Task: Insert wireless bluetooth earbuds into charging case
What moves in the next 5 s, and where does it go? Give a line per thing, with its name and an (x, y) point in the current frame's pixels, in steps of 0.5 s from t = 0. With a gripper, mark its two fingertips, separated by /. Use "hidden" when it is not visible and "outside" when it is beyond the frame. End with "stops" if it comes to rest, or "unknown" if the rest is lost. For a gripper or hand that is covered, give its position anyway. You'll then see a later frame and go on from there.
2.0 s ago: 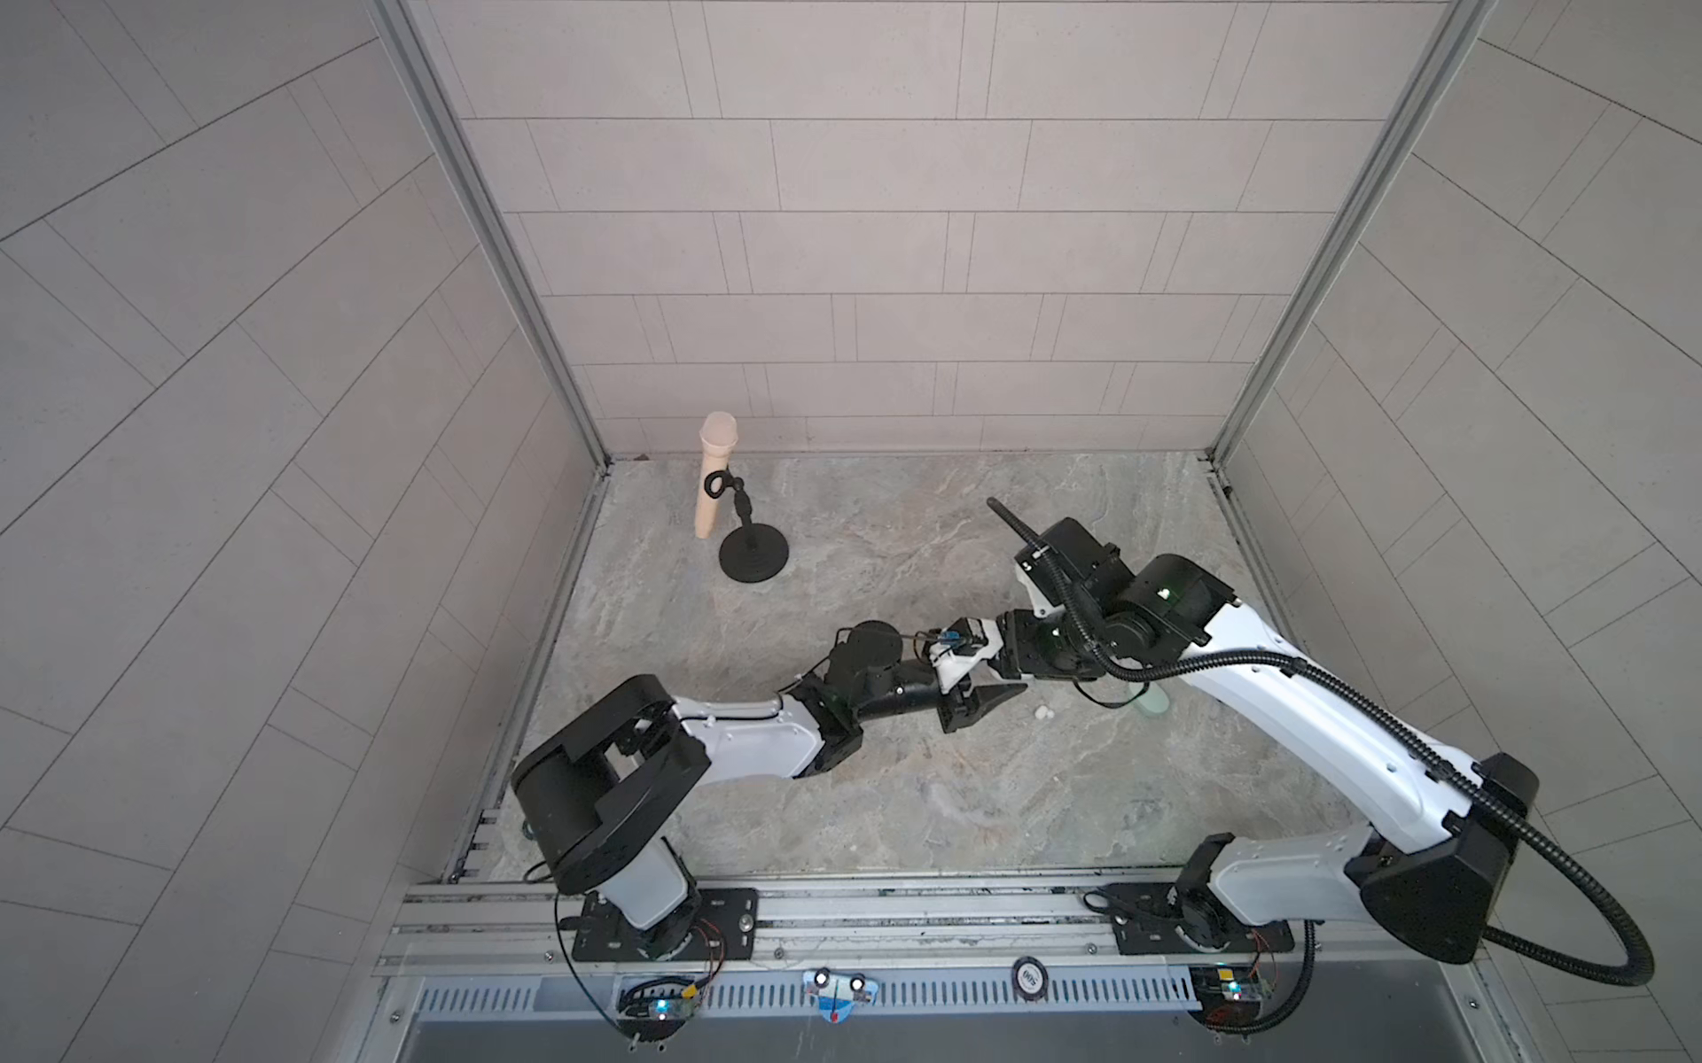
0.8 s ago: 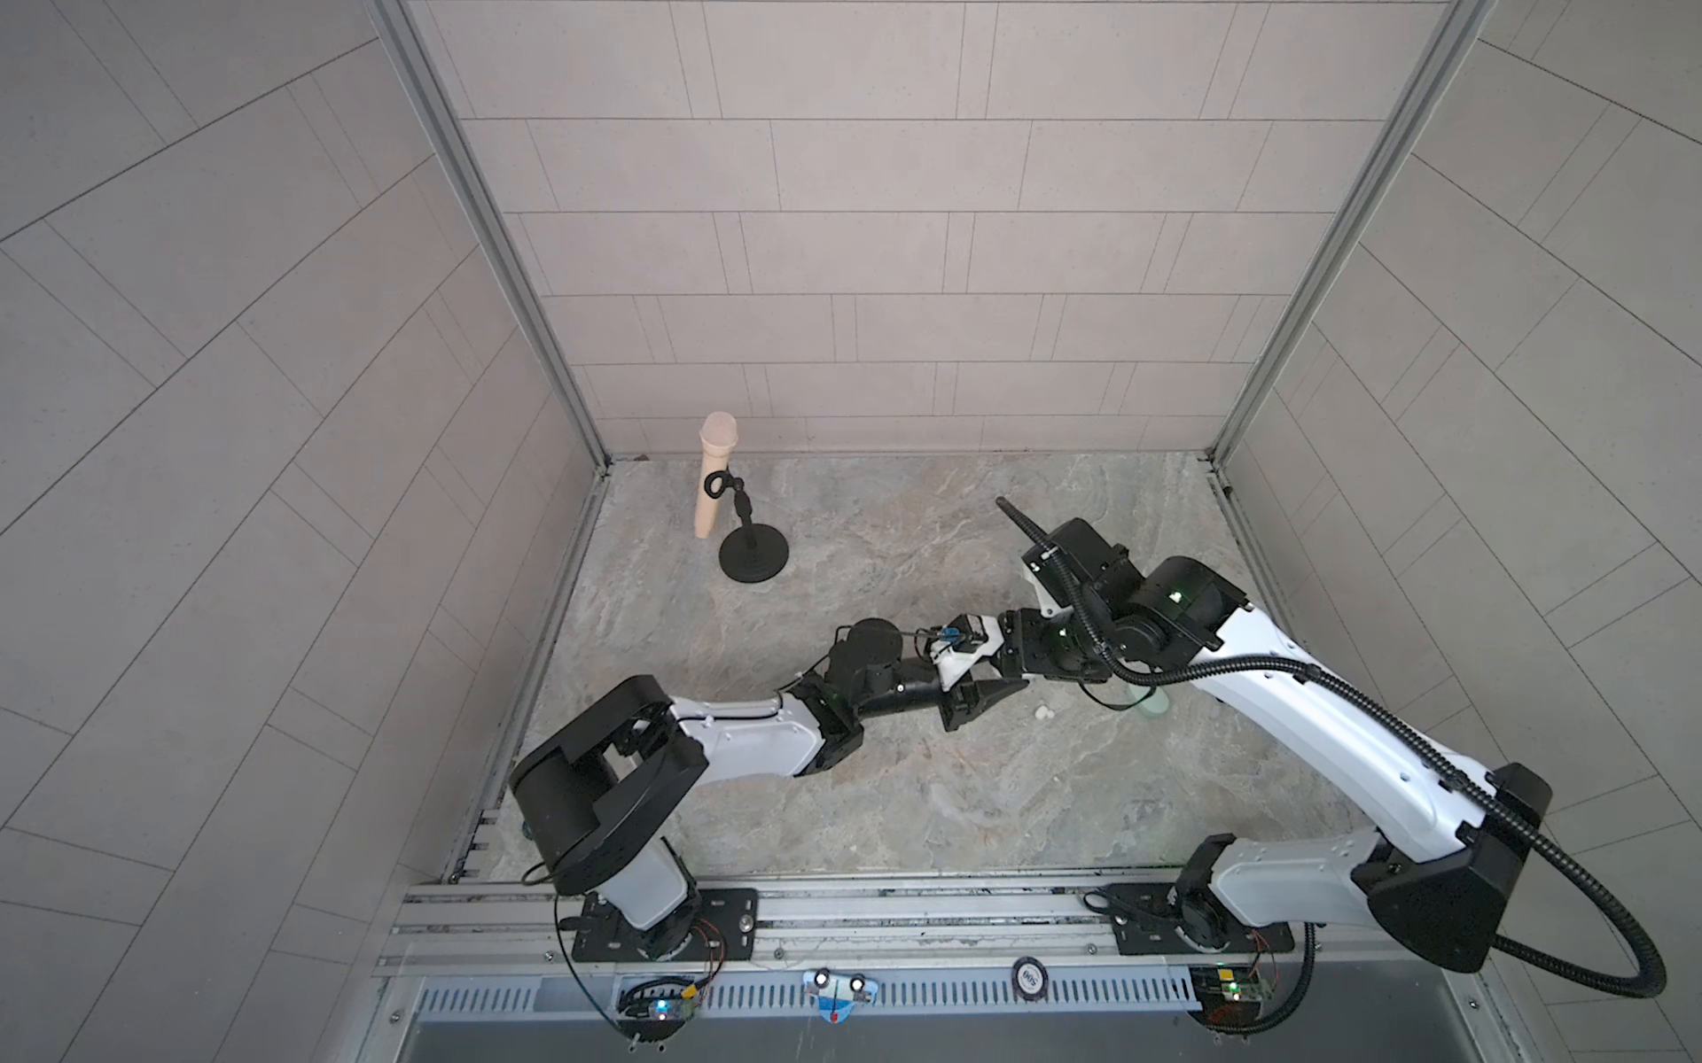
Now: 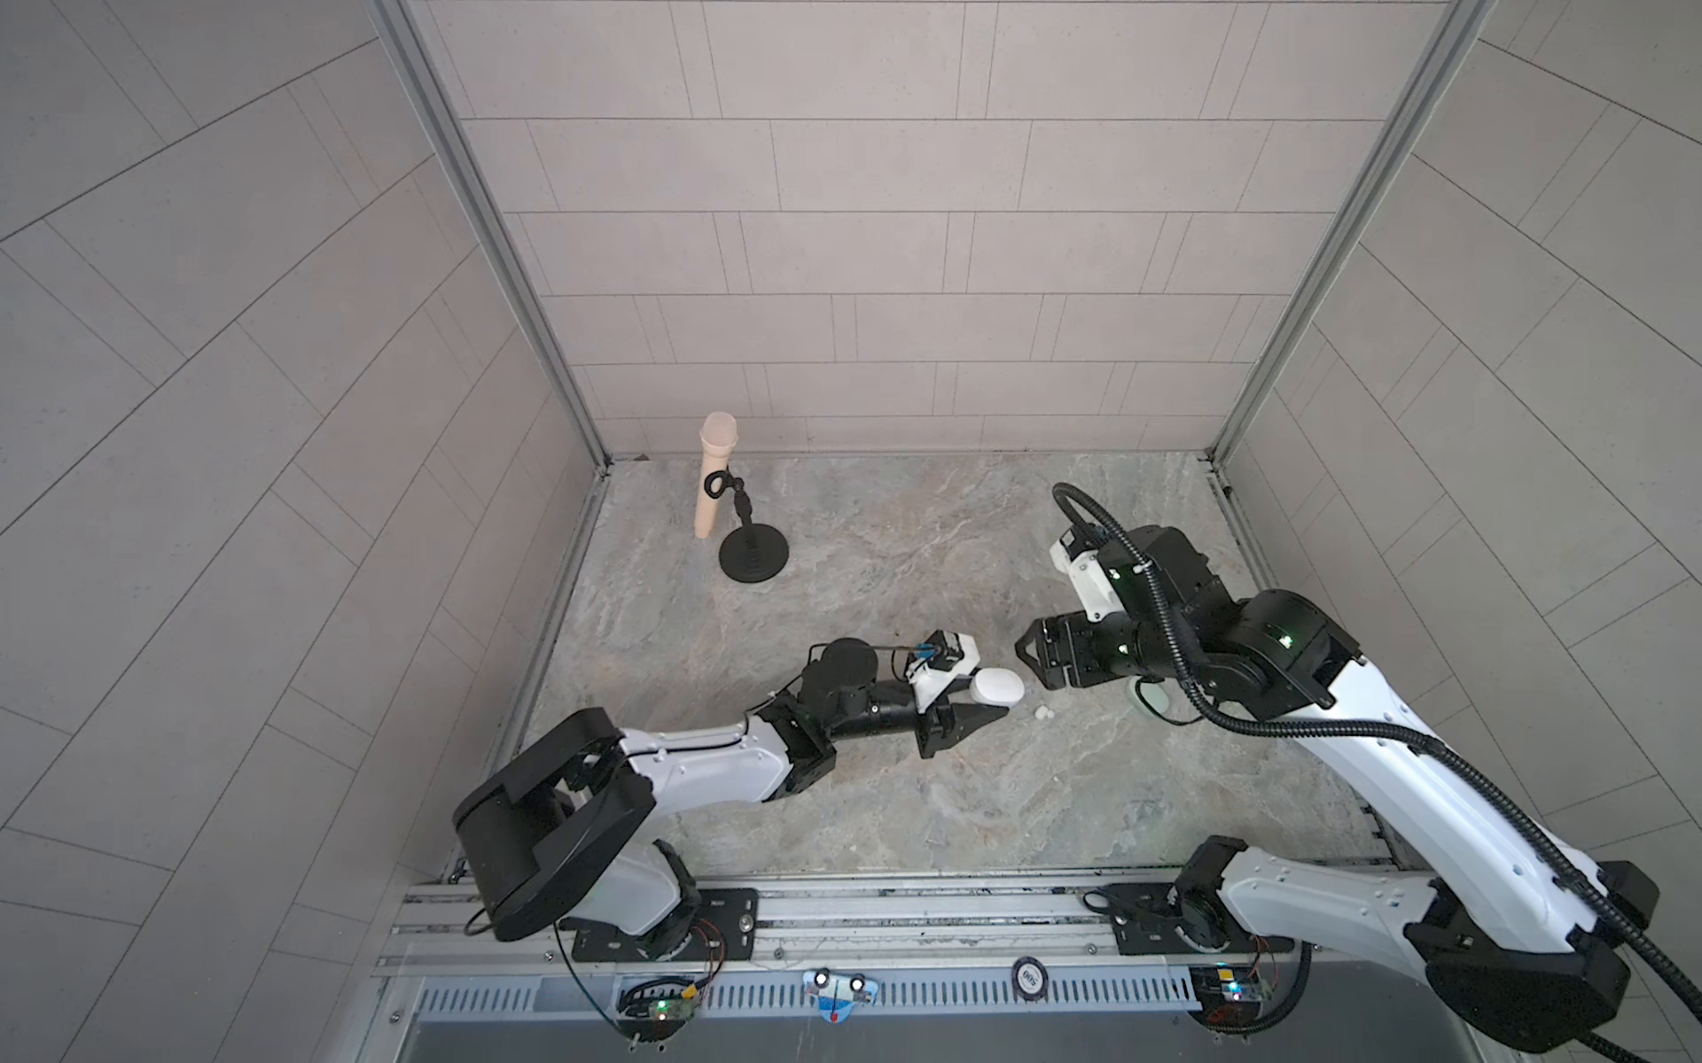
white charging case: (997, 686) (991, 690) (987, 693) (984, 687) (986, 691) (973, 688) (962, 675) stops
left gripper: (1011, 710)/(1000, 686) (1004, 716)/(996, 692) (1000, 720)/(992, 694) (996, 716)/(990, 689) (999, 723)/(991, 697) (989, 724)/(981, 698) (976, 709)/(968, 685) stops
right gripper: (1040, 686)/(1013, 648) (1024, 717)/(1004, 697) (1013, 725)/(996, 711) (1008, 719)/(992, 706) (1010, 688)/(994, 673) (1015, 688)/(998, 669) (1049, 682)/(1030, 653) (1028, 716)/(1020, 689) (1018, 714)/(1014, 692) (1007, 710)/(1005, 691) (995, 705)/(992, 687)

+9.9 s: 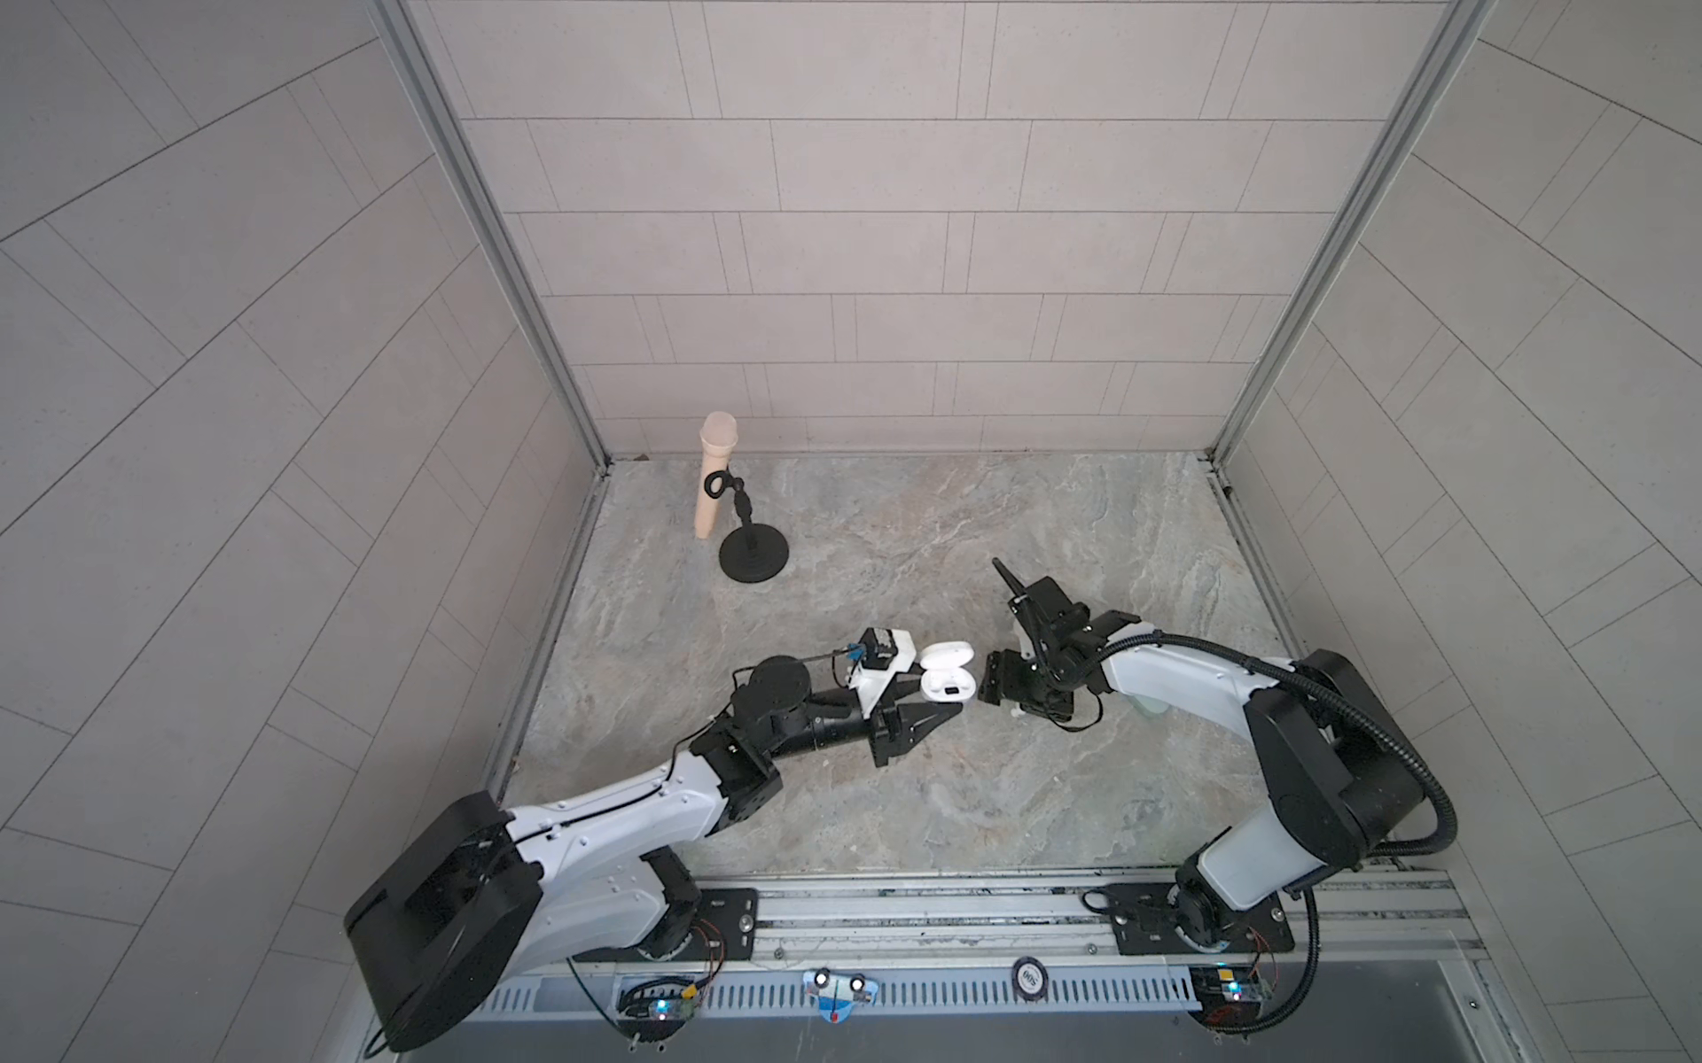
white charging case: (947, 672) (944, 672) (936, 676) (928, 679) (922, 682) (918, 683) (922, 681) (953, 664) (993, 625) (1005, 628) (1008, 635)
left gripper: (963, 704)/(955, 683) (963, 707)/(955, 683) (955, 709)/(946, 686) (947, 711)/(937, 690) (940, 714)/(930, 693) (939, 715)/(928, 694) (942, 713)/(931, 692) (970, 698)/(961, 675) (1006, 659)/(998, 635) (1016, 662)/(1011, 638) (1021, 670)/(1013, 646)
right gripper: (981, 702)/(979, 686) (973, 694)/(968, 675) (976, 695)/(970, 678) (978, 696)/(972, 682) (975, 698)/(968, 687) (970, 699)/(964, 690) (982, 689)/(977, 681) (1017, 649)/(1014, 642) (1044, 621)/(1044, 613) (1031, 646)/(1031, 638) (1016, 646)/(1016, 638)

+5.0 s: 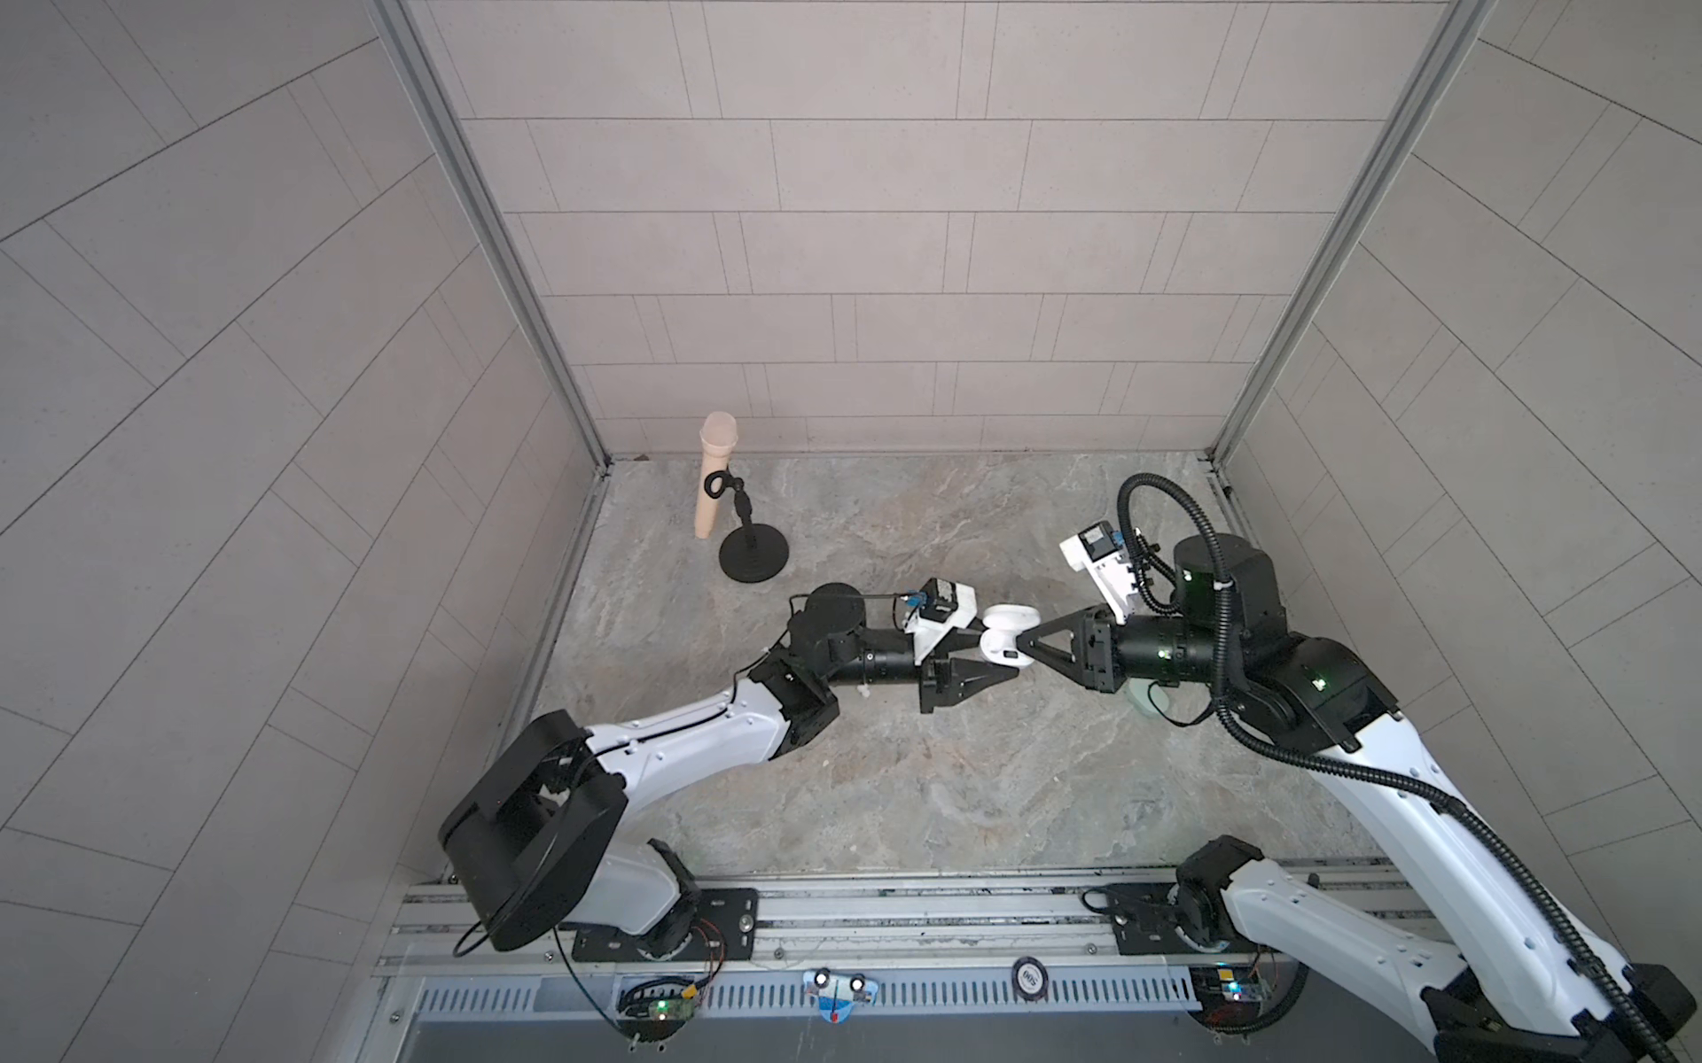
white charging case: (1008, 635) (1008, 635) (1008, 635) (1008, 633) (966, 617) (897, 590) (827, 563) (785, 536) stops
white earbud: hidden hidden hidden hidden hidden hidden (838, 571) (799, 544) stops
left gripper: (1021, 670)/(1013, 646) (1020, 670)/(1013, 646) (1019, 670)/(1013, 646) (1021, 670)/(1013, 646) (983, 651)/(973, 629) (918, 621)/(905, 600) (854, 590)/(838, 571) (814, 560)/(798, 544) stops
right gripper: (1016, 646)/(1016, 638) (1013, 644)/(1013, 636) (1011, 644)/(1011, 635) (1011, 649)/(1011, 637) (991, 669)/(987, 654) (958, 699)/(948, 680) (925, 728)/(910, 707) (876, 704)/(866, 684) (861, 692)/(852, 677) stops

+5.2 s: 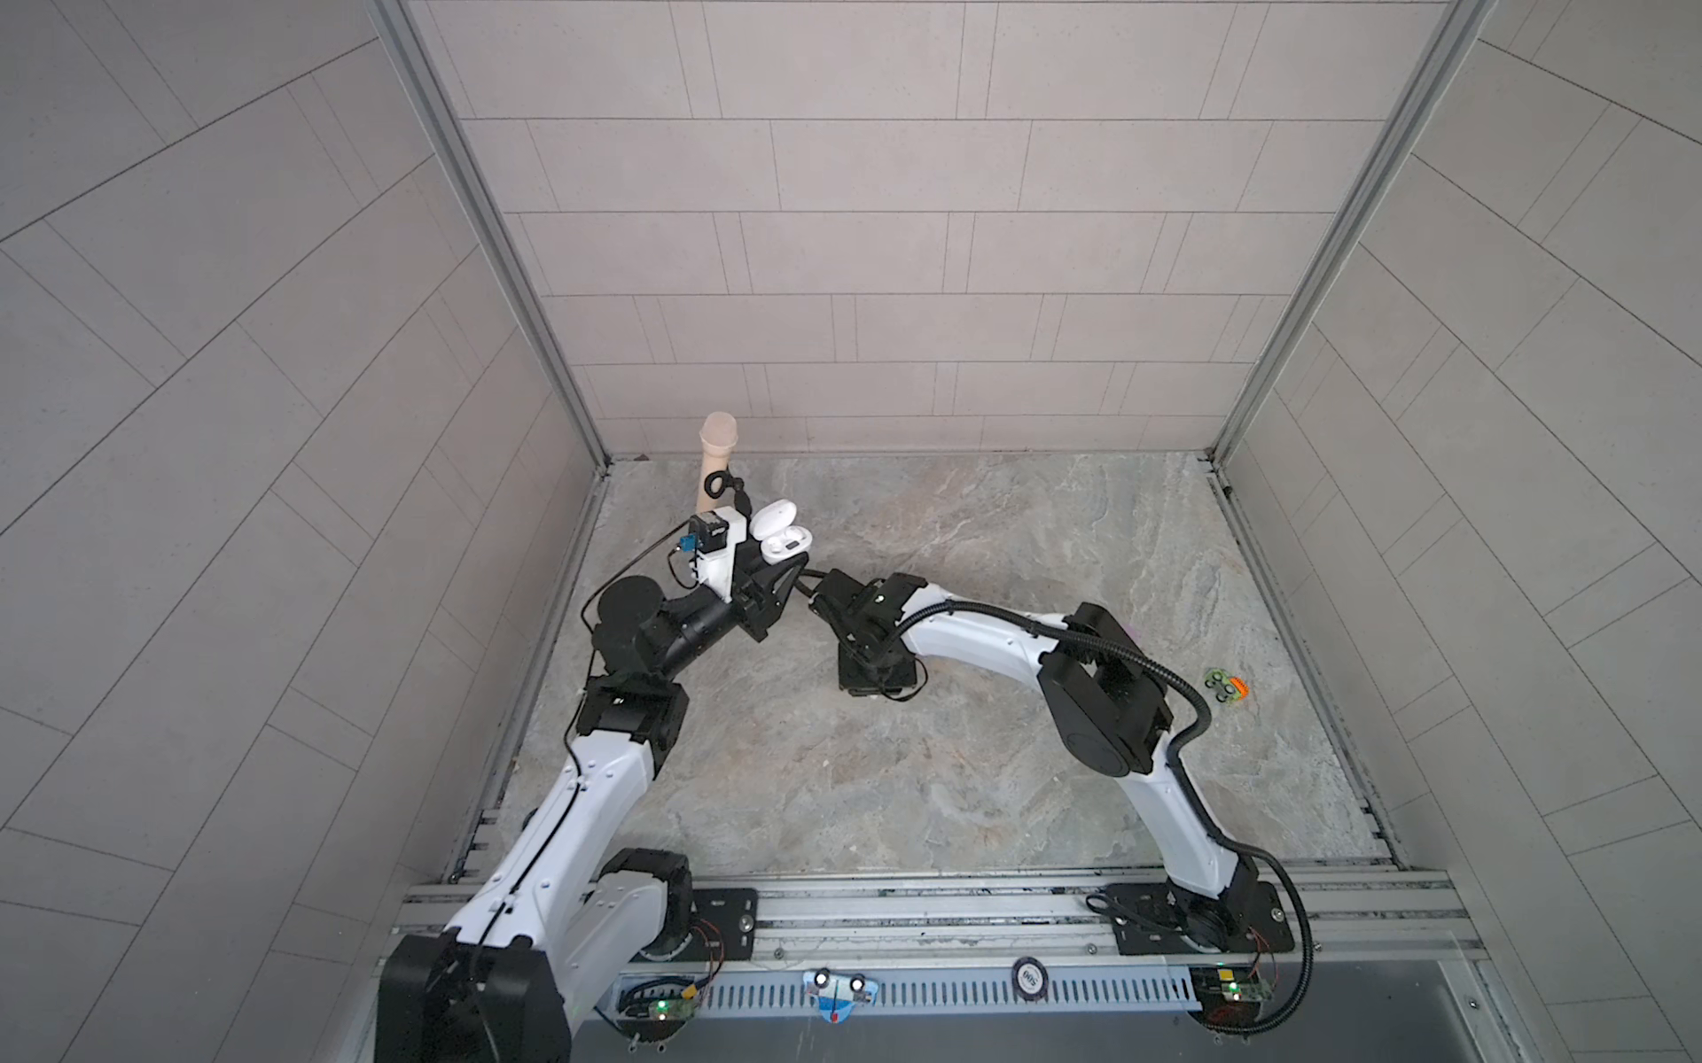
white charging case: (779, 531) (784, 534) (825, 551) (875, 572) (911, 582) (936, 587) stops
white earbud: (795, 539) (797, 542) (838, 560) (889, 583) hidden hidden hidden hidden hidden hidden (952, 603)
left gripper: (808, 555)/(792, 539) (813, 555)/(797, 542) (852, 578)/(837, 561) (900, 606)/(886, 585) (932, 618)/(920, 595) (954, 625)/(944, 601) stops
right gripper: (851, 694)/(843, 686) (858, 698)/(850, 690) (904, 660)/(898, 652) (959, 610)/(956, 602) (955, 598)/(953, 590) (935, 596)/(935, 588) (917, 601)/(917, 593) (913, 601)/(913, 593) (918, 603)/(918, 595) (930, 603)/(929, 588) (953, 573)/(945, 553)

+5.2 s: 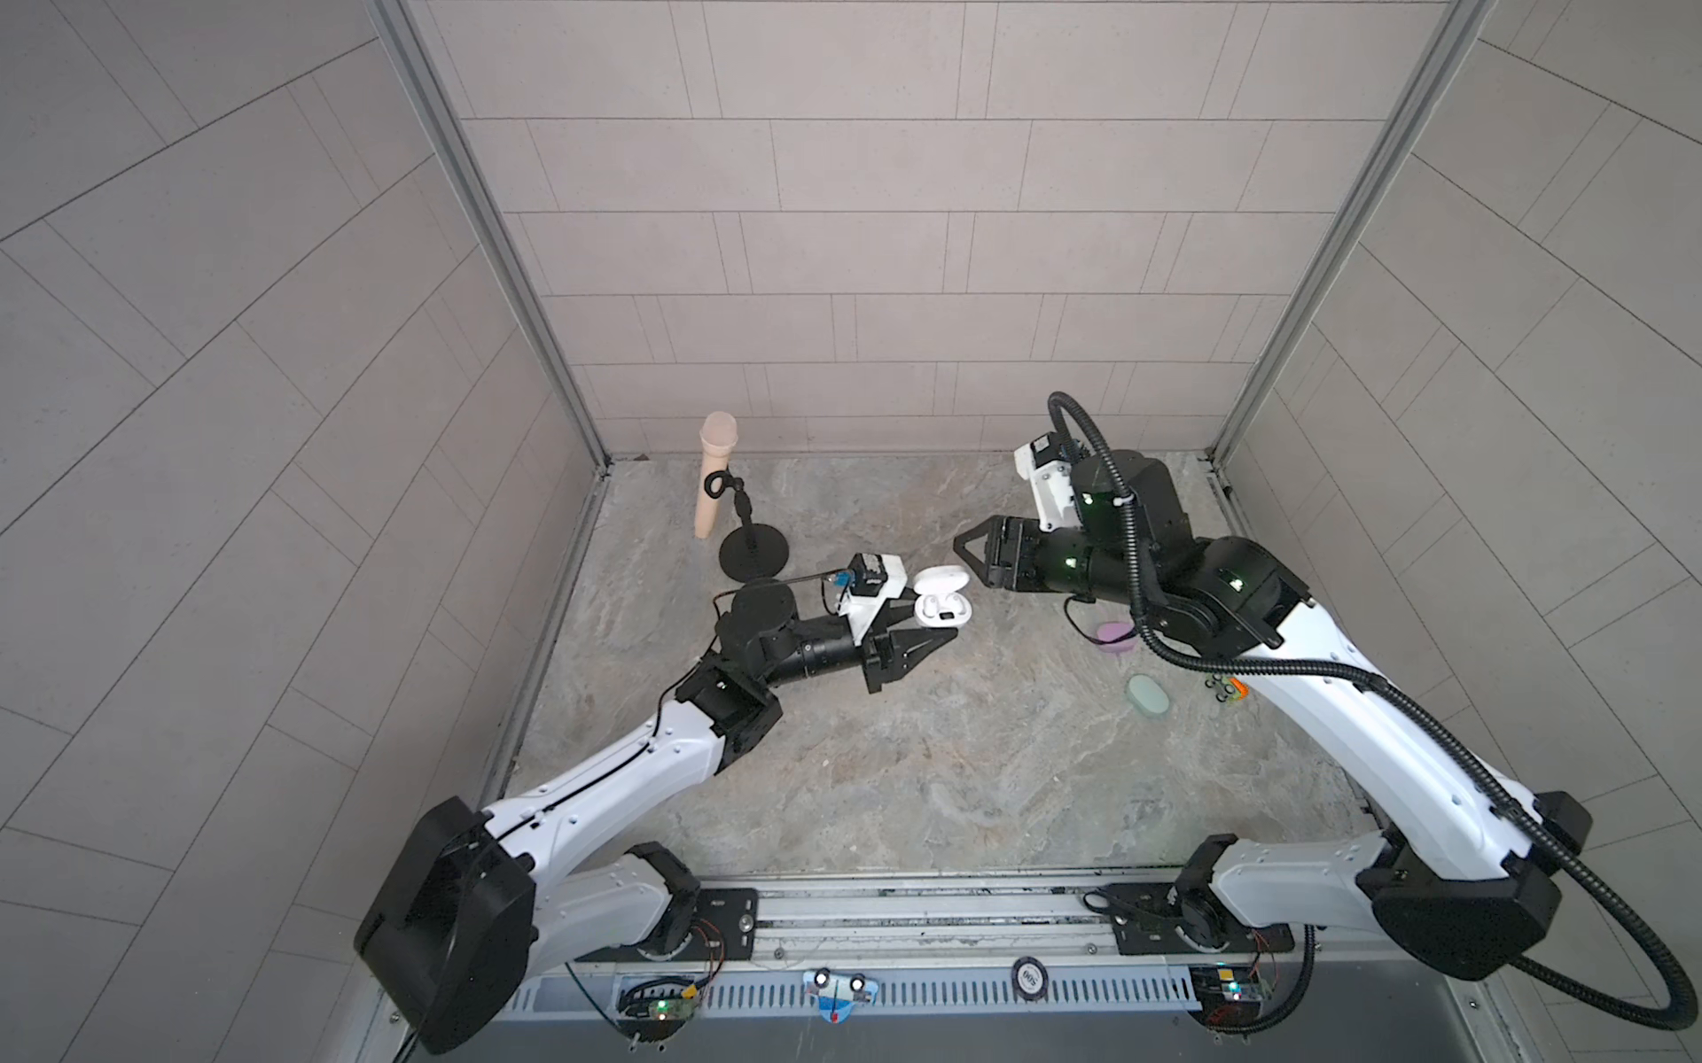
white charging case: (941, 595) (940, 600) (939, 606) (939, 609) hidden hidden hidden hidden hidden (1096, 688) (1096, 688)
left gripper: (960, 632)/(949, 609) (960, 634)/(949, 610) (960, 635)/(949, 611) (959, 636)/(949, 612) (957, 638)/(946, 613) (953, 643)/(938, 619) (931, 656)/(907, 659) (915, 654)/(894, 656) (910, 648)/(888, 654) (811, 587)/(795, 601) (774, 611)/(763, 598)
right gripper: (963, 561)/(952, 539) (953, 580)/(941, 558) (944, 600)/(930, 576) (933, 619)/(917, 593) (923, 635)/(907, 604) (945, 641)/(931, 612) (1056, 670)/(1050, 643) (1069, 688)/(1066, 664) (1064, 694)/(1061, 667) (1069, 659)/(1069, 622) (1088, 648)/(1082, 614)

